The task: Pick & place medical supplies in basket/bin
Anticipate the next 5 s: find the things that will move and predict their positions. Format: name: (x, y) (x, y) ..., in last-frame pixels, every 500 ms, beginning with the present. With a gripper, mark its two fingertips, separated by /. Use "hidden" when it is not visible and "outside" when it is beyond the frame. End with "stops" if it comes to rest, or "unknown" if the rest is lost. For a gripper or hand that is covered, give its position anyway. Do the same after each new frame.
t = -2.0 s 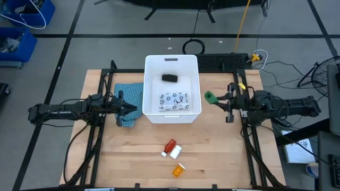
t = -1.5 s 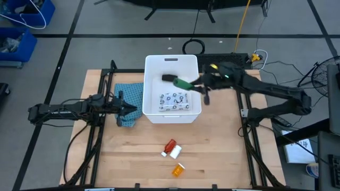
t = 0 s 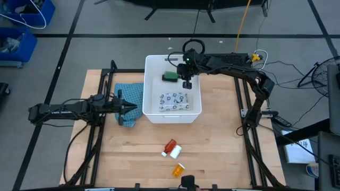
green bandage roll: (172, 75) (173, 82) (174, 88) (174, 86) stops
robot's right gripper: (178, 76)/(178, 74) (177, 85)/(177, 84) (178, 89)/(178, 88) (178, 83)/(178, 77) (182, 75)/(181, 71) (204, 86)/(204, 86) (213, 91)/(213, 91) (209, 99)/(209, 99) (209, 102)/(209, 102) stops

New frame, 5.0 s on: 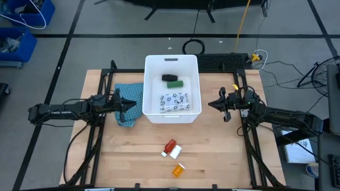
robot's left gripper: (137, 102)/(137, 104) (137, 102)/(137, 104) (137, 104)/(137, 106) (135, 107)/(135, 108) (147, 116)/(147, 118) (162, 135)/(162, 138) (176, 155)/(174, 169) (179, 164)/(178, 178) (177, 166)/(181, 178) (174, 163)/(179, 174) (173, 158)/(177, 170)
robot's right gripper: (209, 102)/(209, 102) (211, 106)/(211, 106) (208, 112)/(208, 112) (208, 109)/(207, 109) (207, 108)/(207, 108) (208, 111)/(208, 111) (209, 111)/(209, 110) (209, 110)/(209, 110) (209, 110)/(209, 109) stops

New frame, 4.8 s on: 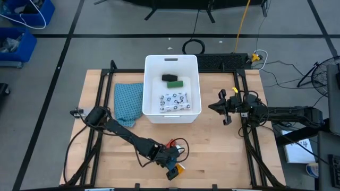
red bottle with white cap: (169, 147) (169, 147) (169, 147) (169, 147) (169, 147) (166, 145) (155, 133) (135, 108) (130, 100) (129, 83) (171, 68)
robot's left gripper: (174, 162)/(178, 174) (160, 146)/(166, 157) (162, 145)/(168, 156) (162, 146)/(167, 156) (163, 143)/(168, 153) (158, 143)/(159, 147) (153, 129)/(154, 134) (136, 103)/(136, 109) (133, 99)/(134, 104) (133, 83)/(134, 87) (167, 69)/(168, 73)

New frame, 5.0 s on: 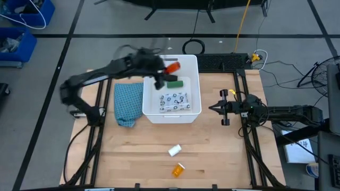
red bottle with white cap: (171, 68) (174, 79) (173, 88) (170, 92) stops
robot's left gripper: (167, 69)/(168, 73) (174, 80)/(174, 84) (169, 87)/(168, 91) (166, 90)/(165, 94) (164, 91)/(164, 97) (165, 79)/(165, 91) (147, 87)/(147, 90) (140, 106)/(140, 106) (136, 111)/(136, 111) (137, 109)/(137, 110) (137, 107)/(137, 109)
robot's right gripper: (209, 108)/(209, 108) (208, 109)/(208, 109) (208, 109)/(208, 109) (208, 109)/(208, 109) (208, 109)/(208, 109) (208, 109)/(208, 109) (208, 109)/(208, 109) (209, 108)/(209, 108) (208, 109)/(208, 109) (208, 106)/(208, 106) (196, 113)/(196, 112)

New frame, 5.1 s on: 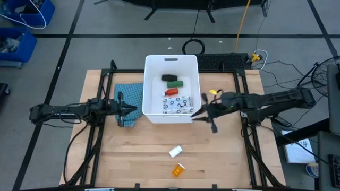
white pill bottle: (176, 152) (176, 152) (175, 152) (175, 152) (175, 152) (181, 147) (196, 136) (210, 125) (212, 123) (209, 113) (201, 84)
robot's right gripper: (192, 118)/(192, 116) (178, 145)/(175, 137) (175, 154)/(172, 145) (178, 155)/(174, 147) (178, 154)/(174, 146) (176, 151)/(174, 146) (187, 142)/(184, 136) (210, 127)/(208, 121) (211, 125)/(210, 119) (210, 118)/(209, 112) (201, 88)/(203, 82)

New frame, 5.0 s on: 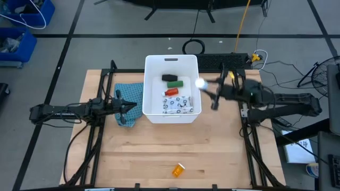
white pill bottle: (201, 84) (179, 64) (167, 80) (168, 83) (169, 85) (167, 86) (164, 87) stops
robot's right gripper: (201, 88)/(203, 82) (181, 68)/(181, 62) (167, 83)/(168, 78) (169, 86)/(169, 82) (171, 88)/(171, 83) (167, 87)/(167, 82) (165, 89)/(165, 84) (168, 91)/(168, 86) (168, 90)/(167, 83) (177, 81)/(177, 80) (201, 100)/(201, 100)

